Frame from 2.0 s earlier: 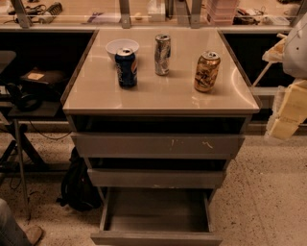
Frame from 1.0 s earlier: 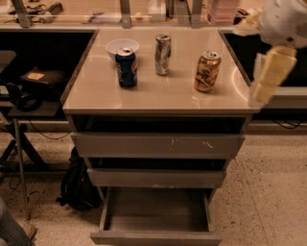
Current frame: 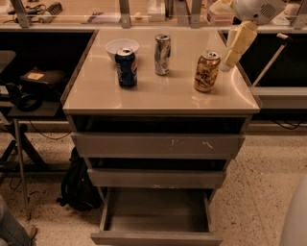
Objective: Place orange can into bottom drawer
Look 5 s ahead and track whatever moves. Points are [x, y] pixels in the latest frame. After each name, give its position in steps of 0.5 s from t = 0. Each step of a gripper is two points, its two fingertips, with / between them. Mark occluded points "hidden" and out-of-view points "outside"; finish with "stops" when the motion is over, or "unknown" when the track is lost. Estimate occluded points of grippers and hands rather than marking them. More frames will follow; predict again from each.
robot gripper: [224, 69]/[211, 8] [231, 68]/[227, 7] [238, 61]/[246, 2] [236, 63]/[243, 8] [233, 74]/[237, 25] [225, 85]/[227, 42] [224, 86]/[224, 46] [214, 93]/[216, 56] [212, 92]/[213, 55] [206, 92]/[209, 54] [201, 89]/[204, 58]

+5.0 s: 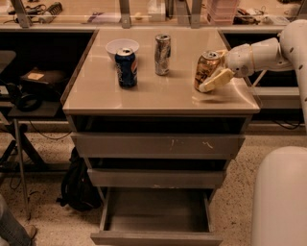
orange can: [207, 72] [207, 72] [208, 73] [223, 73] [241, 60] [246, 57] [240, 69] [241, 116] [231, 152] [222, 169] [193, 209]
robot gripper: [201, 89]/[204, 58] [198, 84]/[202, 61] [200, 84]/[203, 63] [212, 86]/[217, 62] [224, 77]/[232, 48] [226, 75]/[237, 44] [221, 87]/[232, 56] [222, 132]/[231, 102] [212, 169]/[220, 139] [206, 184]/[212, 155] [181, 221]/[184, 193]

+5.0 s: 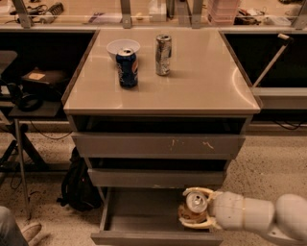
orange can: [193, 209] [174, 221] [166, 217] [166, 203] [168, 201] [171, 204] [174, 207] [174, 206] [174, 206] [174, 208] [175, 209]
robot gripper: [181, 221]/[184, 193] [164, 233]/[167, 206] [156, 228]/[160, 205] [157, 213]/[160, 194] [159, 210]/[162, 192] [163, 213]/[166, 196] [166, 216]/[170, 199] [167, 216]/[171, 199] [168, 216]/[171, 199] [168, 218]/[171, 201] [169, 220]/[172, 203]

